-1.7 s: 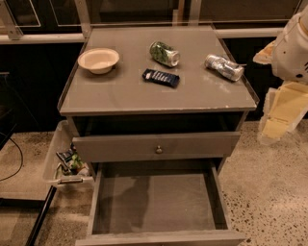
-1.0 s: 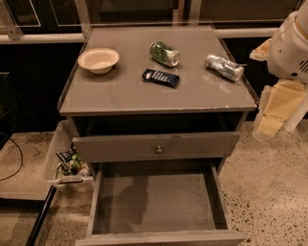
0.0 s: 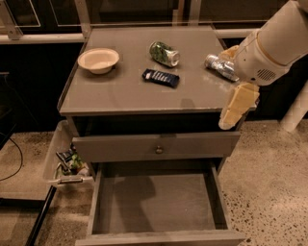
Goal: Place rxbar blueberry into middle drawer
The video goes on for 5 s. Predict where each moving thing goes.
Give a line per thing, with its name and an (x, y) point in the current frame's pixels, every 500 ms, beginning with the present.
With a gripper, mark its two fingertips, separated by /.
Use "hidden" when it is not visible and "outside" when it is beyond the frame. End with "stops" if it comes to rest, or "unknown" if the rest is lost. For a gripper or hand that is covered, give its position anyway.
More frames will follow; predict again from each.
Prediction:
robot gripper with yellow fingers: (223, 126)/(219, 55) (215, 124)/(216, 55) (197, 113)/(207, 55) (178, 102)/(196, 56) (173, 100)/(193, 58) (168, 101)/(188, 60) (156, 102)/(176, 62) (154, 99)/(173, 59) (155, 96)/(172, 58) (156, 93)/(172, 57) (157, 93)/(171, 57)

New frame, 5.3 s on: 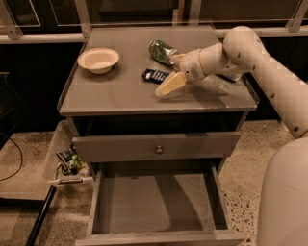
dark blue rxbar: (161, 78) (161, 78) (161, 78) (160, 79) (157, 82) (157, 83) (157, 83) (168, 86) (179, 89) (189, 102) (197, 135)
robot gripper with yellow fingers: (157, 94)/(171, 58) (159, 95)/(171, 60) (158, 97)/(170, 61) (156, 93)/(165, 67) (155, 89)/(159, 73) (155, 87)/(159, 74) (155, 87)/(159, 74) (166, 92)/(169, 77) (176, 96)/(180, 80) (186, 111)/(189, 93) (194, 146)/(197, 125)

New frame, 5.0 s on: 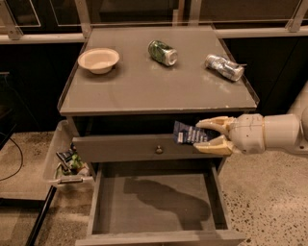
dark blue rxbar: (197, 135) (188, 142) (177, 160) (174, 172) (173, 176) (169, 182) (166, 189) (165, 190) (166, 191) (168, 191) (169, 191)
robot gripper with yellow fingers: (194, 146)/(197, 125) (186, 152)/(188, 132) (176, 169)/(178, 151) (172, 181)/(174, 164) (171, 184)/(173, 168) (167, 189)/(169, 174) (164, 195)/(166, 181) (163, 197)/(165, 182) (164, 197)/(167, 182) (167, 197)/(169, 182) (167, 197)/(170, 182)

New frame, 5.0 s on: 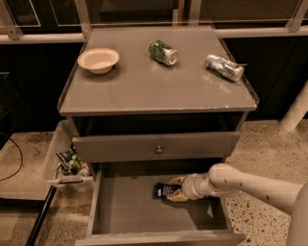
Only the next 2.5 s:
dark blue rxbar: (169, 191) (171, 196) stops
robot gripper with yellow fingers: (167, 197)/(170, 182) (167, 202)/(170, 181) (170, 212)/(173, 172) (175, 215)/(180, 169) (189, 217)/(191, 168) (209, 221)/(208, 168)

